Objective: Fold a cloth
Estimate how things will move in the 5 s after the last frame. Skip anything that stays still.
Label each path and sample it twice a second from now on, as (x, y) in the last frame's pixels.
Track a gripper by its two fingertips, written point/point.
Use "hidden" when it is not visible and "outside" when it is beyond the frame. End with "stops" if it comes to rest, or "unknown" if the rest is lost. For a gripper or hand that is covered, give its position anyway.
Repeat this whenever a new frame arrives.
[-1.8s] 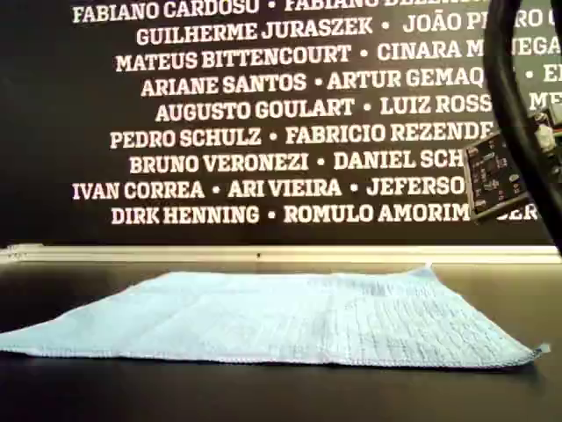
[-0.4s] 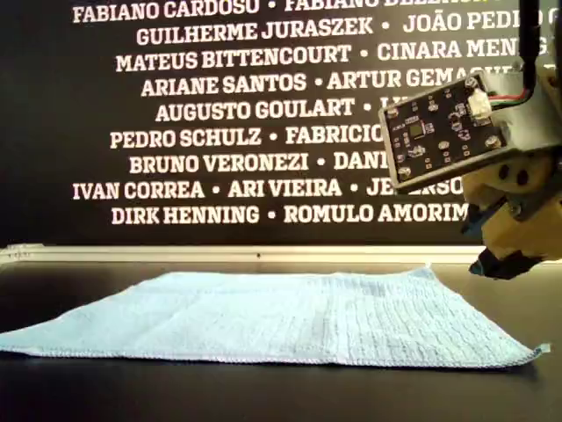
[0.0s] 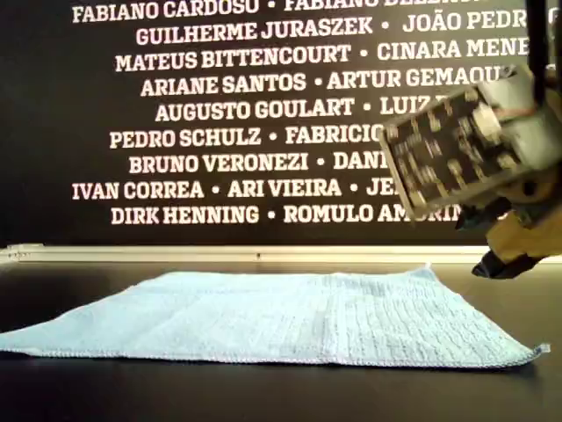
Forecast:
light blue cloth: (278, 318) (278, 318) (278, 318) (276, 318) (271, 318) (271, 318) (271, 318) (267, 318) (256, 317) (248, 312) (246, 302)
left gripper: outside outside outside (0, 348)/(46, 298) (15, 351)/(64, 302) (15, 351)/(61, 308) (15, 351)/(36, 331) (15, 352)/(22, 345) (9, 345)/(14, 338) (8, 324)/(10, 316) (26, 297)/(31, 290)
right gripper: (473, 273)/(456, 228) (501, 276)/(477, 229) (533, 374)/(497, 323) (514, 370)/(479, 329) (491, 353)/(456, 316) (491, 353)/(455, 316) (490, 353)/(471, 334) (471, 354)/(462, 346) (441, 356)/(433, 347) (435, 341)/(427, 332) (419, 302)/(412, 293)

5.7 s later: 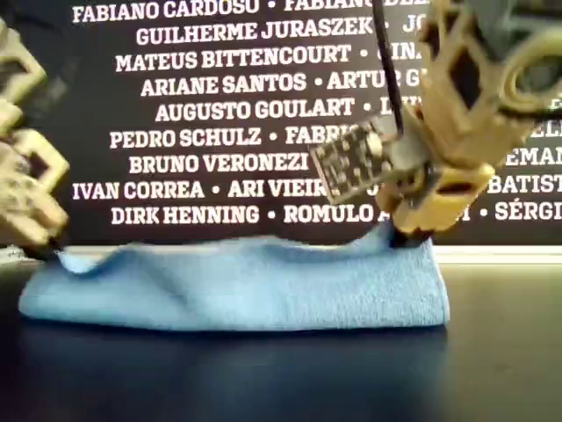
light blue cloth: (242, 287) (267, 269) (274, 270) (286, 266) (281, 271) (284, 272) (284, 278) (276, 285) stops
left gripper: (53, 260)/(61, 252) (114, 240)/(121, 236) (152, 237)/(159, 234) (162, 238)/(169, 234) (162, 239)/(169, 235) (154, 236)/(162, 228) (152, 237)/(169, 210) (141, 252)/(159, 222) (97, 167)/(115, 133) outside outside
right gripper: (397, 246)/(392, 239) (400, 221)/(395, 215) (388, 222)/(385, 217) (410, 225)/(406, 220) (409, 240)/(405, 234) (407, 237)/(403, 230) (408, 240)/(398, 224) (412, 242)/(394, 216) (445, 151)/(426, 123) (508, 119)/(487, 87) outside

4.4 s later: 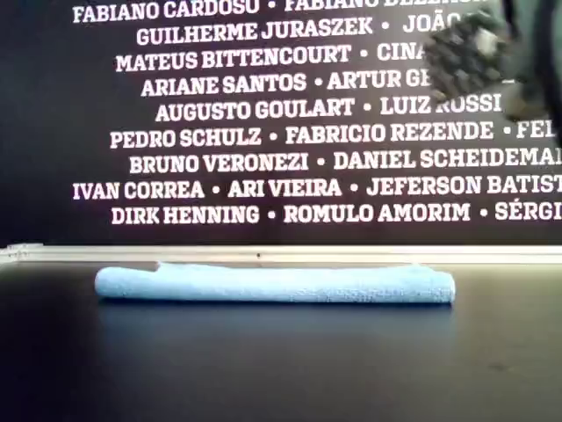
left gripper: outside outside outside outside outside outside outside (0, 320)/(26, 280) (41, 313)/(72, 278) (87, 309)/(114, 264) (107, 309)/(129, 258)
right gripper: (508, 119)/(487, 87) outside outside outside outside outside (559, 260)/(540, 215) (500, 320)/(484, 271) (469, 316)/(456, 270) (457, 293)/(442, 248) (446, 304)/(432, 259)

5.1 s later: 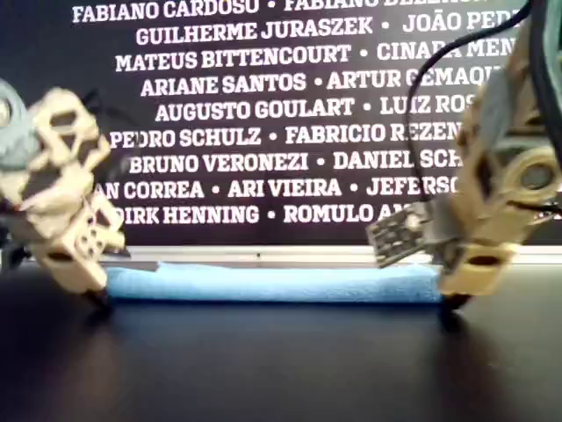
light blue cloth: (276, 285) (276, 285) (276, 285) (274, 286) (258, 289) (240, 293) (219, 308) (207, 316) (204, 301) (212, 313) (216, 321)
left gripper: (110, 309)/(131, 257) (141, 295)/(160, 251) (143, 295)/(160, 266) (143, 296)/(152, 285) (104, 301)/(110, 293) (54, 308)/(61, 300) (6, 323)/(13, 315) outside (0, 286)/(9, 243) outside outside
right gripper: (444, 308)/(430, 263) (425, 301)/(414, 257) (423, 300)/(414, 275) (417, 300)/(411, 289) (417, 299)/(412, 290) (419, 298)/(414, 288) (415, 336)/(408, 326) (429, 343)/(421, 332) (423, 314)/(407, 276) (431, 281)/(414, 231) (461, 210)/(442, 160)

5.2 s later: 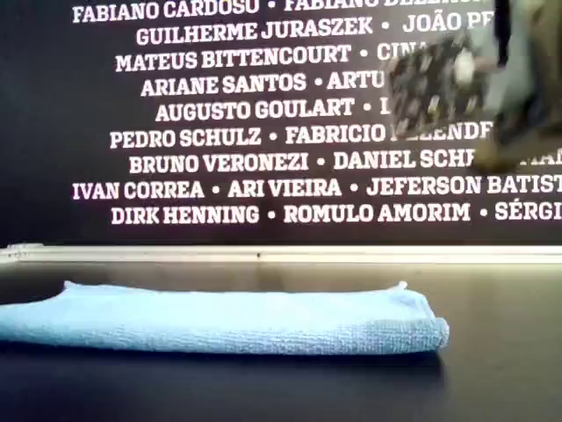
light blue cloth: (216, 321) (216, 321) (216, 321) (216, 321) (216, 320) (216, 321) (223, 323) (234, 325) (228, 322) (202, 316) (159, 308)
right gripper: (477, 171)/(458, 123) (481, 176)/(462, 127) (482, 249)/(460, 199) (467, 359)/(439, 304) (443, 359)/(411, 302) (439, 353)/(417, 314) (447, 356)/(434, 335) (459, 363)/(450, 350) (449, 324)/(443, 313) (313, 268)/(307, 259) (178, 249)/(172, 242)

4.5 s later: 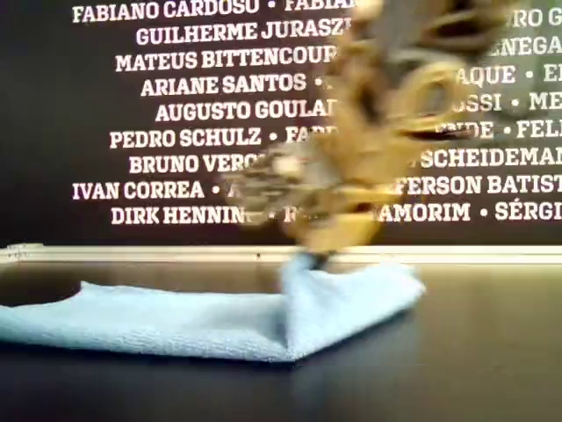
light blue cloth: (202, 316) (159, 308) (116, 301) (108, 304) (111, 312) stops
right gripper: (313, 268)/(307, 259) (178, 249)/(172, 242) (42, 231)/(36, 225) (18, 230)/(3, 218) (93, 214)/(72, 190) (245, 132)/(227, 102) (309, 69)/(297, 37) outside outside outside outside

